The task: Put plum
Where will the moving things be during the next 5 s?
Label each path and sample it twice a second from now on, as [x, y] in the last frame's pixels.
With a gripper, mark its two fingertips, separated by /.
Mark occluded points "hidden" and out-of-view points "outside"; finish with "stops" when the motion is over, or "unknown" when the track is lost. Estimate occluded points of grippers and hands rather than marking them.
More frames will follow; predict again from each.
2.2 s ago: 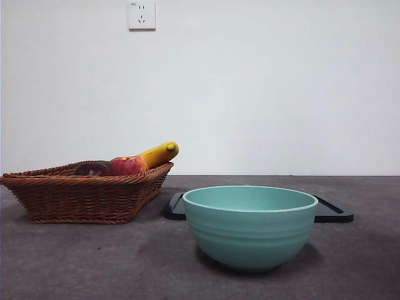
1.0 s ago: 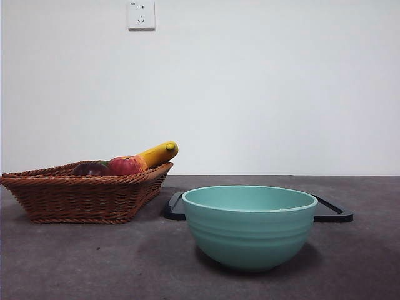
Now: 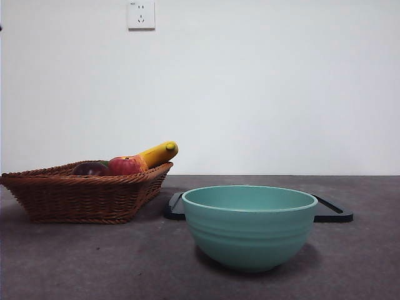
dark red plum: [91, 179] [91, 179] [91, 179] [91, 179] [91, 179] [91, 179] [89, 179] [115, 117] [176, 92] [240, 160] [248, 211]
left gripper: [0, 31]/[1, 28] [9, 20]/[16, 13] outside outside [59, 110]/[104, 97] [68, 173]/[111, 168] [69, 189]/[110, 186] [100, 129]/[133, 116] [161, 106]/[197, 87] [223, 173]/[261, 163] [231, 220]/[273, 222]

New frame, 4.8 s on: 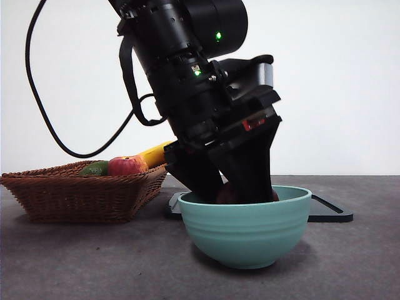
dark red plum: [248, 208] [248, 215] [254, 216] [254, 216] [254, 216] [254, 216] [254, 216] [254, 216] [255, 216] [255, 201] [244, 160]
teal bowl: [245, 226] [247, 227] [250, 228] [250, 228] [250, 228] [250, 228] [250, 228] [250, 228] [251, 228] [252, 212] [242, 168]
left gripper: [229, 219]/[267, 219] [233, 222]/[279, 226] [248, 165]/[295, 156] [145, 22]/[181, 3] [78, 34]/[100, 0] [62, 54]/[80, 0] stops
right gripper: outside outside outside outside outside outside [301, 147]/[342, 172] [288, 189]/[320, 199] [284, 204]/[293, 207] [282, 191]/[289, 194] [270, 154]/[276, 156]

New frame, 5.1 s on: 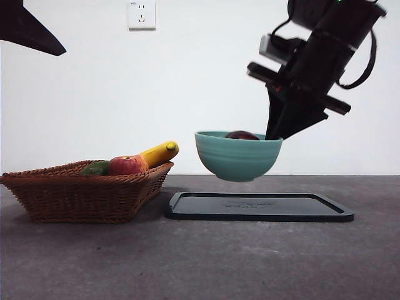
dark red plum: [241, 149] [244, 175] [244, 183] stops
teal bowl: [239, 156] [242, 181] [242, 189] stops
left gripper: [63, 54]/[81, 0] [63, 54]/[81, 0] [63, 54]/[81, 0] [63, 54]/[81, 0] [63, 54]/[81, 0] [70, 50]/[89, 0] [92, 42]/[115, 0] [168, 48]/[203, 15] [216, 114]/[250, 97] [227, 163]/[262, 154] [233, 179]/[268, 173]
right gripper: [267, 143]/[272, 145] [268, 169]/[273, 171] [278, 101]/[295, 107] [320, 19]/[341, 32] [359, 11]/[380, 37] [369, 17]/[388, 45] [369, 17]/[388, 45] [369, 17]/[388, 45] [369, 18]/[389, 45] [372, 20]/[392, 48] [373, 21]/[393, 48]

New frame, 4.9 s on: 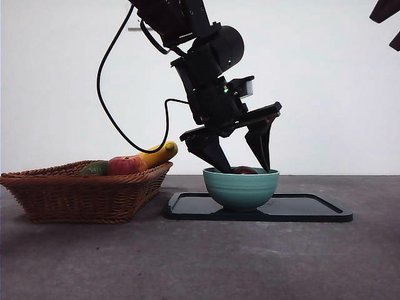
dark red plum: [244, 183] [244, 183] [244, 183] [246, 172] [233, 100] [180, 0] hidden [78, 164] [79, 175] [89, 179] [91, 179]
left gripper: [233, 179]/[269, 172] [229, 182]/[263, 179] [230, 183]/[264, 180] [233, 174]/[262, 171] [219, 100]/[248, 96] [168, 0]/[195, 0] outside [63, 166]/[94, 159] [67, 179]/[99, 174] [68, 161]/[106, 153] [67, 88]/[101, 61]
right gripper: [373, 21]/[393, 48] [373, 21]/[393, 48] [373, 21]/[393, 48] [373, 21]/[393, 48] [373, 21]/[393, 48] [373, 21]/[392, 48] [373, 21]/[392, 48] [373, 21]/[392, 48] [373, 21]/[392, 48] [372, 20]/[390, 47] [368, 17]/[386, 43]

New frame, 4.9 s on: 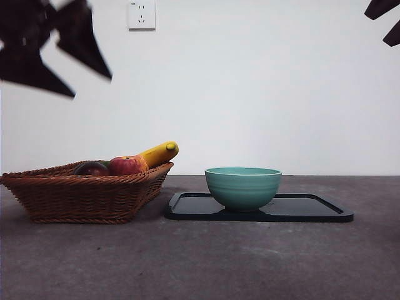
teal bowl: [243, 189] [243, 189] [243, 189] [243, 189] [243, 189] [243, 189] [243, 176] [262, 129] [267, 144] [251, 217] [249, 229]
left gripper: [74, 96]/[111, 79] [50, 66]/[78, 15] [45, 59]/[70, 0] stops
right gripper: [368, 17]/[386, 44] [367, 16]/[385, 43] [365, 21]/[387, 44] [319, 62]/[353, 80] [273, 134]/[304, 144] [263, 180]/[280, 185] [270, 165]/[275, 166] [293, 115]/[300, 118] [299, 127]/[307, 130] [279, 199]/[288, 203] [274, 205]/[294, 207]

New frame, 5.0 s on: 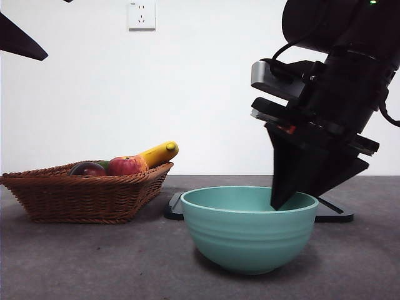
left gripper: [46, 58]/[70, 1] [46, 58]/[70, 1] [46, 58]/[70, 1] [44, 60]/[68, 2] [47, 52]/[64, 13] [52, 39]/[58, 28] [53, 36]/[57, 30] [58, 30]/[63, 23] outside outside outside
right gripper: [274, 209]/[294, 211] [268, 115]/[296, 124] [312, 0]/[336, 35] [320, 0]/[345, 35] [329, 5]/[346, 29] [334, 11]/[341, 21] stops

